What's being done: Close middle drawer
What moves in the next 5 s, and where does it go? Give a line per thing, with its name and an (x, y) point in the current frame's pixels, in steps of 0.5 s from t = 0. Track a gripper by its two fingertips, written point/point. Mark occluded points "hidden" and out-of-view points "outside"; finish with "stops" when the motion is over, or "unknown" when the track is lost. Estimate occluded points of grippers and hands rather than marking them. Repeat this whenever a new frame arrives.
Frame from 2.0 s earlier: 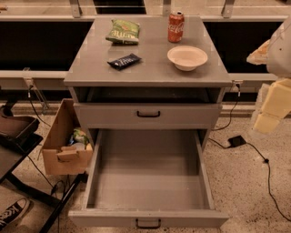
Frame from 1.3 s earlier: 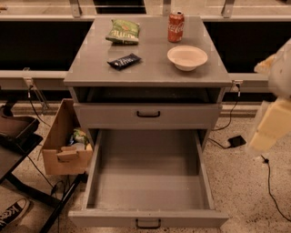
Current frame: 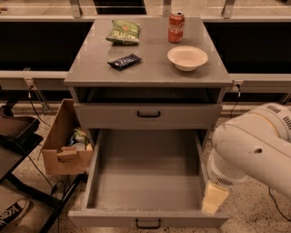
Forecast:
gray drawer with black handle: (148, 177) (148, 177) (148, 177) (148, 177) (148, 177) (148, 177) (148, 177) (148, 171) (148, 169) (148, 165) (148, 161)
robot gripper: (219, 146)/(207, 214) (220, 155)/(209, 219) (221, 178)/(212, 231) outside outside outside (208, 219)/(206, 231) (206, 214)/(204, 228) (204, 210)/(201, 222) (199, 204)/(196, 215) (194, 194)/(190, 208)

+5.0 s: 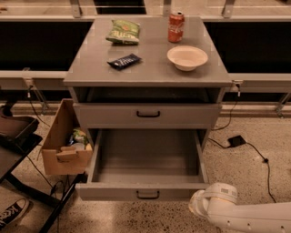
gray drawer with black handle: (148, 161) (147, 156) (147, 151) (147, 146) (148, 143) (149, 140) (148, 140) stops
robot gripper: (194, 194)/(190, 208) (190, 184)/(186, 197) (186, 173)/(182, 185) (183, 163)/(179, 175) (181, 155)/(177, 166) (180, 150)/(176, 161) (180, 149)/(176, 161) (179, 150)/(175, 168) (179, 148)/(176, 179) (179, 149)/(175, 173) (179, 151)/(175, 166)

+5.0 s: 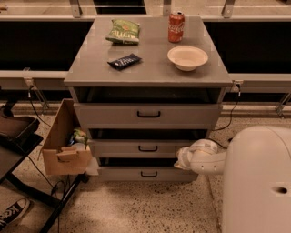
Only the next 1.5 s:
robot gripper: (179, 151)/(175, 166) (182, 161)/(180, 170) (196, 173)/(194, 182) (206, 182)/(204, 192)

